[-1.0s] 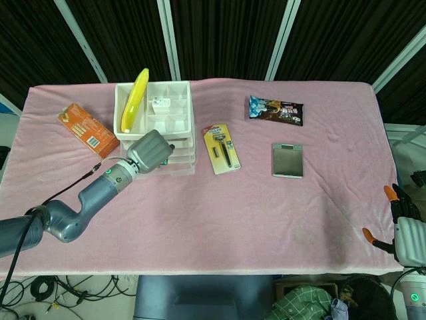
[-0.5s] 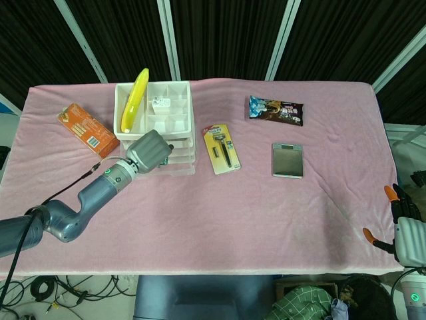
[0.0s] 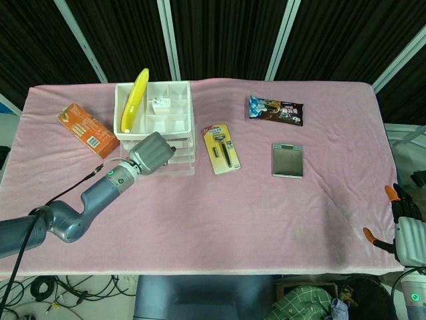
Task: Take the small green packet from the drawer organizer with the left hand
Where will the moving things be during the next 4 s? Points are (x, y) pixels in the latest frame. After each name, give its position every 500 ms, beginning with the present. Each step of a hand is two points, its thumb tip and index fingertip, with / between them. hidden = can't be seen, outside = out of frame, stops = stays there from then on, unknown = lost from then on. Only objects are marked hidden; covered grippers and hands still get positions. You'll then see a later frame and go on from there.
small green packet: (160, 160) (160, 160) hidden hidden (151, 173) (138, 194) (127, 218) (128, 222) (125, 217)
left robot hand: (159, 165)/(171, 153) (160, 165)/(170, 154) (159, 157)/(169, 147) (161, 148)/(171, 138) (152, 168)/(164, 158) (135, 198)/(147, 188) (124, 223)/(135, 213) (123, 227)/(135, 216) (111, 227)/(131, 198)

